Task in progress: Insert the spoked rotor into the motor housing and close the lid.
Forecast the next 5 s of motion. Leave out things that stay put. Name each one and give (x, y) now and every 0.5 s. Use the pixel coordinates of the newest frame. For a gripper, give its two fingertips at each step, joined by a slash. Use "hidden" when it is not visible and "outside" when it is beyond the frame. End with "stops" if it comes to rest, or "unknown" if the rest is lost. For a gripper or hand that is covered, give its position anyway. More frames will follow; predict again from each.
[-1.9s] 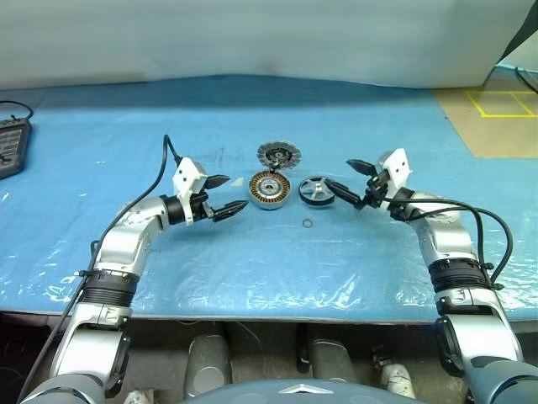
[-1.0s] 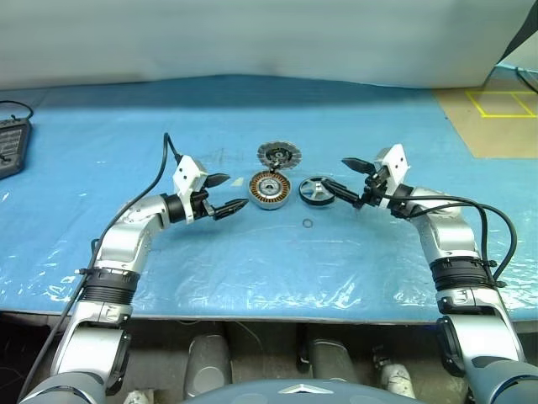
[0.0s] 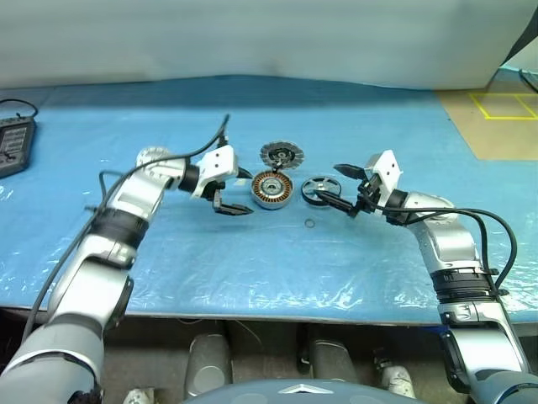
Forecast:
motor housing with copper coils: (272, 189) (276, 189) (277, 189) (277, 189) (277, 189) (277, 189) (273, 192) (267, 194) (260, 210) (254, 231) (252, 232)
round metal motor lid: (282, 155) (287, 155) (288, 155) (288, 155) (288, 155) (288, 155) (285, 158) (280, 160) (272, 173) (269, 194) (270, 197)
left gripper: (254, 211)/(253, 178) (236, 205)/(261, 178) (244, 195)/(278, 172) (246, 206)/(282, 178) (251, 209)/(287, 179) (254, 214)/(291, 183) (261, 210)/(288, 183) (256, 210)/(283, 184) (241, 224)/(272, 199) (229, 243)/(263, 218) (214, 257)/(249, 232)
right gripper: (314, 192)/(333, 167) (317, 194)/(335, 169) (328, 188)/(348, 163) (328, 188)/(348, 164) (328, 188)/(349, 163) (329, 188)/(350, 163) (329, 188)/(351, 165) (329, 187)/(351, 163) (319, 183)/(339, 157) (314, 179)/(335, 155) (312, 177)/(332, 153)

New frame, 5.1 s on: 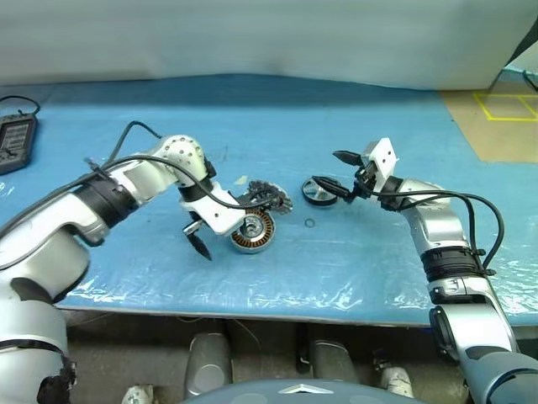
small dark ring washer: (310, 223) (310, 223) (306, 222) (305, 222) (305, 222) (305, 222) (292, 223) (271, 226) (250, 228) (244, 228) (244, 230)
left gripper: (211, 260)/(245, 234) (235, 267)/(256, 229) (251, 237)/(251, 200) (251, 237)/(244, 201) (246, 244)/(237, 209) (241, 250)/(231, 216) (237, 253)/(226, 220) (232, 256)/(221, 222) (227, 259)/(215, 226) stops
right gripper: (312, 177)/(332, 153) (308, 183)/(328, 159) (303, 214)/(319, 184) (299, 221)/(313, 195) (300, 222)/(310, 205) (301, 224)/(307, 214) (289, 226)/(293, 217) (268, 229)/(271, 219) (249, 232)/(250, 222) (240, 231)/(241, 222) (240, 234)/(242, 225)

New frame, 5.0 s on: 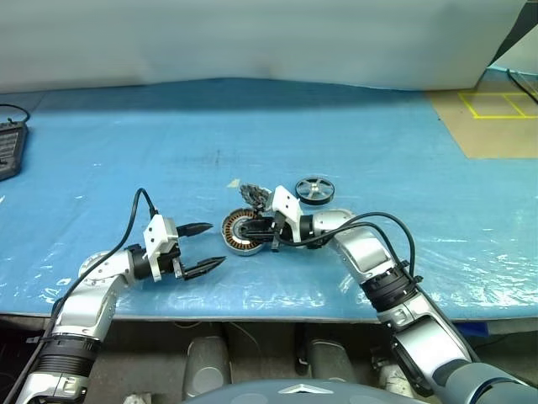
right gripper: (240, 234)/(242, 225) (236, 245)/(243, 206) (236, 243)/(243, 210) (238, 234)/(240, 226) (241, 236)/(243, 228) (244, 237)/(246, 229) (245, 232)/(247, 226) (261, 222)/(263, 215) (299, 217)/(302, 211) (254, 224)/(256, 218) (249, 229)/(251, 224)

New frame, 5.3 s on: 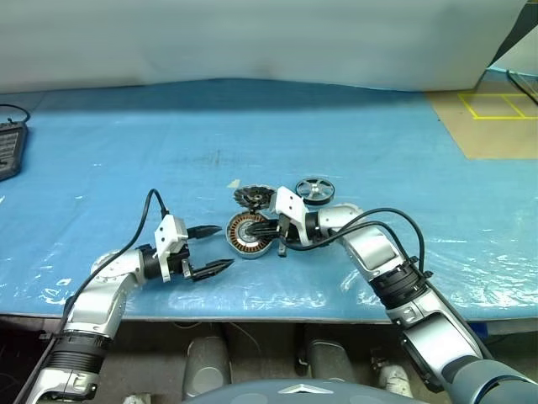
spoked rotor: (315, 191) (314, 191) (313, 191) (312, 191) (311, 191) (313, 192) (315, 194) (314, 193) (313, 193) (314, 195) (318, 205)
right gripper: (245, 232)/(247, 227) (274, 223)/(277, 215) (310, 210)/(315, 200) (325, 191)/(331, 180) (320, 187)/(324, 176) (316, 194)/(319, 182) (313, 200)/(317, 189) (316, 201)/(321, 189) (318, 203)/(323, 192) (317, 206)/(321, 197) (323, 212)/(326, 207)

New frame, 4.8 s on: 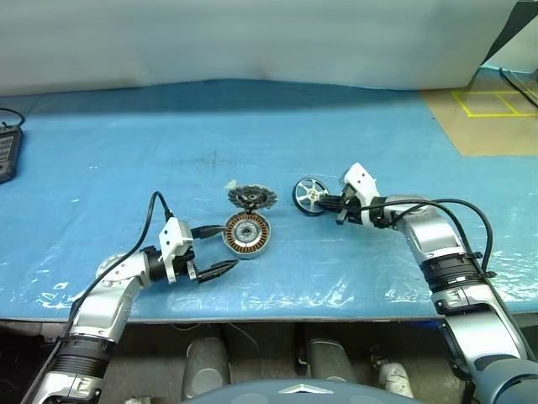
round metal motor lid: (252, 197) (257, 198) (257, 198) (258, 198) (259, 198) (259, 198) (257, 198) (257, 198) (254, 199) (251, 215) (246, 232)
spoked rotor: (311, 197) (317, 216) (282, 226) (260, 223) (255, 225) (254, 226) (251, 230) (250, 231) (248, 232) (249, 232) hidden
left gripper: (240, 260)/(228, 228) (238, 264)/(227, 230) (237, 268)/(225, 234) (235, 269)/(222, 236) (232, 268)/(220, 236) (232, 268)/(219, 236) (231, 267)/(219, 235) (230, 263)/(217, 232) stops
right gripper: (316, 203)/(319, 198) (323, 223)/(326, 218) (290, 232)/(292, 226) (269, 229)/(272, 222) (264, 230)/(266, 223) (263, 232)/(264, 221) (264, 237)/(266, 215) (283, 217)/(285, 213) (278, 187)/(280, 183) (249, 207)/(251, 203) (246, 231)/(248, 225)

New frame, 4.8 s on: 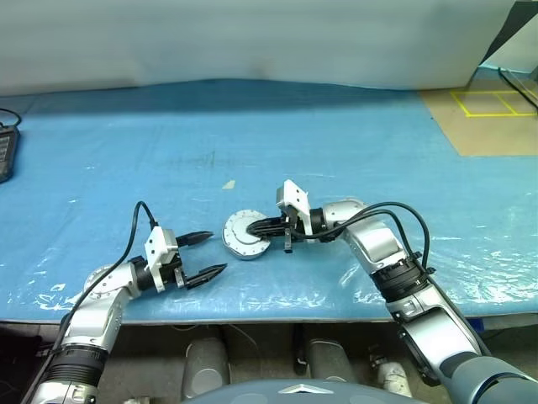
left gripper: (227, 264)/(214, 233) (227, 264)/(213, 232) (227, 263)/(213, 232) (227, 262)/(212, 232) (224, 265)/(210, 235) (222, 269)/(208, 238) (222, 268)/(207, 237) (222, 268)/(207, 237) (223, 267)/(207, 236) (223, 242)/(211, 224) (222, 230)/(218, 225)
right gripper: (246, 231)/(248, 227) (244, 230)/(247, 221) (242, 229)/(246, 214) (241, 230)/(245, 211) (236, 237)/(241, 212) (231, 244)/(237, 214) stops

